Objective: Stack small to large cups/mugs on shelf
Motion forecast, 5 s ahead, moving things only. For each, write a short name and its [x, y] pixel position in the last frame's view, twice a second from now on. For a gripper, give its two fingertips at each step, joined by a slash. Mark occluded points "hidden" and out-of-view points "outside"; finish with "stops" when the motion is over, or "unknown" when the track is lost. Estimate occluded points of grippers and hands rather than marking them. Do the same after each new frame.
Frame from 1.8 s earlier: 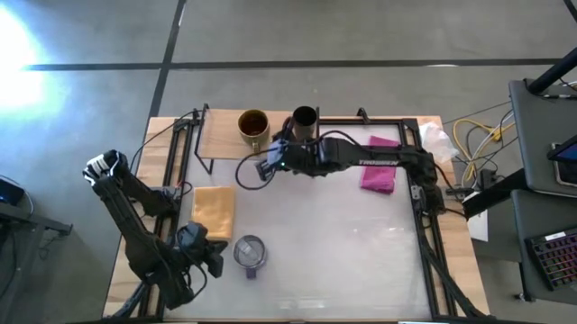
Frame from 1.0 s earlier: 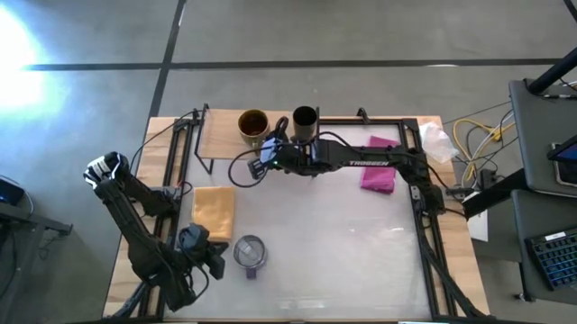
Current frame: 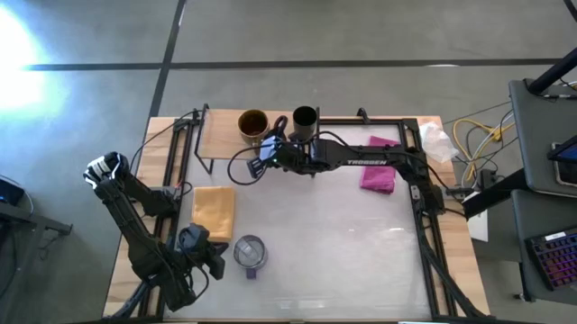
robot's left gripper: [228, 246]/[228, 246] [228, 245]/[228, 245] [228, 245]/[228, 245] [228, 245]/[228, 245] [228, 246]/[228, 246] [231, 265]/[234, 268] [247, 286]/[253, 289] [246, 288]/[253, 290] [245, 281]/[253, 283] [246, 274]/[257, 277] [247, 274]/[258, 276]
robot's right gripper: [260, 149]/[261, 149] [257, 150]/[257, 150] [261, 153]/[261, 153] [256, 154]/[256, 154] [265, 151]/[265, 150] [286, 181]/[290, 177] [322, 207]/[334, 199] [327, 220]/[339, 210] stops

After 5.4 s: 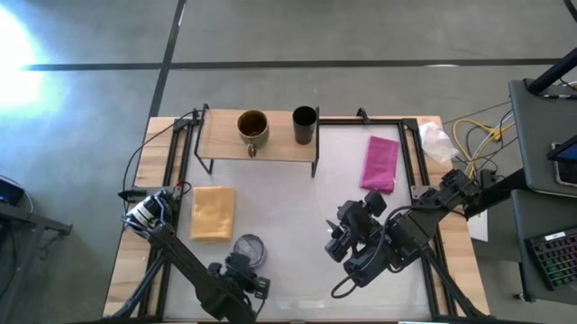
purple mug with clear lid: [250, 253] [252, 251] [240, 215] [228, 180] [216, 153] [210, 138] [209, 131] [214, 131] stops
robot's left gripper: [248, 273]/[254, 275] [247, 272]/[252, 273] [230, 241]/[234, 243] [224, 201]/[228, 202] [210, 173]/[214, 174] [202, 153]/[206, 154] [206, 150]/[210, 151] [210, 147]/[214, 148] [212, 144]/[216, 145] [210, 144]/[218, 146] [211, 136]/[220, 138]
robot's right gripper: [328, 220]/[338, 208] [328, 217]/[338, 206] [333, 205]/[344, 194] [340, 204]/[351, 195] [348, 197]/[359, 188] stops

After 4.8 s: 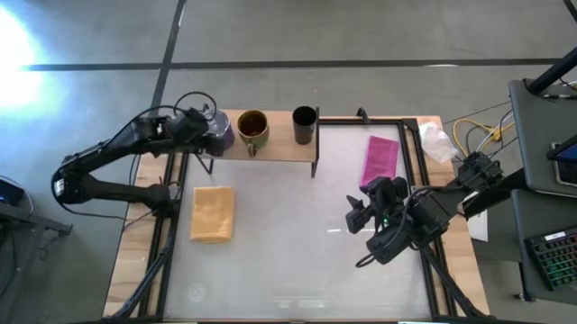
robot's left gripper: [209, 138]/[218, 140] [231, 140]/[236, 145] [260, 193]/[257, 207] [225, 180]/[221, 191] [221, 187]/[218, 197] [230, 193]/[229, 202] [232, 196]/[232, 205] stops
robot's right gripper: [348, 196]/[359, 189] [350, 210]/[360, 201] [325, 258]/[322, 240] [371, 208]/[366, 194] [384, 206]/[378, 194] [375, 214]/[370, 203] [370, 212]/[367, 202] stops

